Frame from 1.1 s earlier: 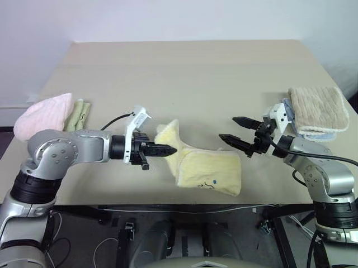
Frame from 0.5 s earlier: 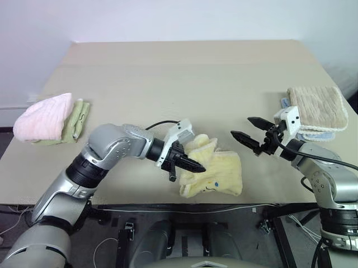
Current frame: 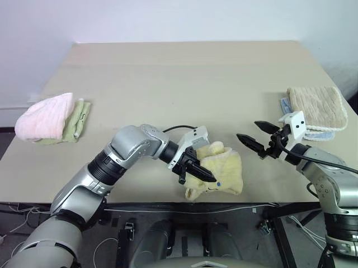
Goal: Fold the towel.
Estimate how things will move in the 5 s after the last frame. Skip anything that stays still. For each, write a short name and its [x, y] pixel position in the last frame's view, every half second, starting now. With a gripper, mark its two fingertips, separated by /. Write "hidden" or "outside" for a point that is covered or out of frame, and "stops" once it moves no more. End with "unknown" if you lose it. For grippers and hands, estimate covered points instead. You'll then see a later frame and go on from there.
yellow towel: [214, 170] [211, 169] [211, 169] [213, 170] [214, 171] [214, 169] [214, 169] [210, 168] [208, 167] [213, 146] [264, 103]
left gripper: [216, 181]/[214, 178] [227, 180]/[220, 161] [203, 133]/[199, 122] [210, 154]/[208, 148] [215, 166]/[214, 164] [204, 139]/[202, 137] [198, 136]/[197, 135] [199, 138]/[198, 136] [199, 138]/[198, 136] [196, 132]/[195, 130] [191, 123]/[189, 121]
right gripper: [236, 135]/[254, 122] [239, 131]/[257, 119] [227, 126]/[234, 118] [216, 149]/[220, 145] [209, 162]/[212, 158] [223, 155]/[230, 146] [236, 163]/[240, 160] [230, 164]/[233, 166] [221, 162]/[224, 164] [225, 142]/[227, 144] [272, 99]/[275, 101]

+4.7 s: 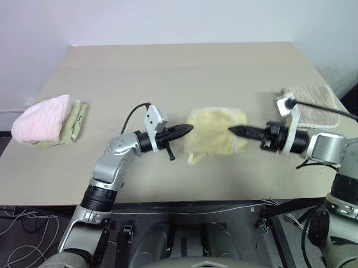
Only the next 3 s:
yellow towel: [216, 133] [296, 83] [319, 93] [322, 102] [322, 101] [323, 102] [325, 104]
left gripper: [194, 127]/[193, 126] [188, 119]/[187, 118] [187, 117]/[186, 115] [191, 118]/[189, 116] [191, 116]/[190, 115] [191, 125]/[190, 123] [191, 133]/[188, 128]
right gripper: [228, 128]/[230, 130] [302, 79]/[305, 81] [318, 90]/[321, 91] [320, 98]/[322, 102] [337, 91]/[337, 98] [270, 111]/[282, 104] [224, 130]/[241, 115]

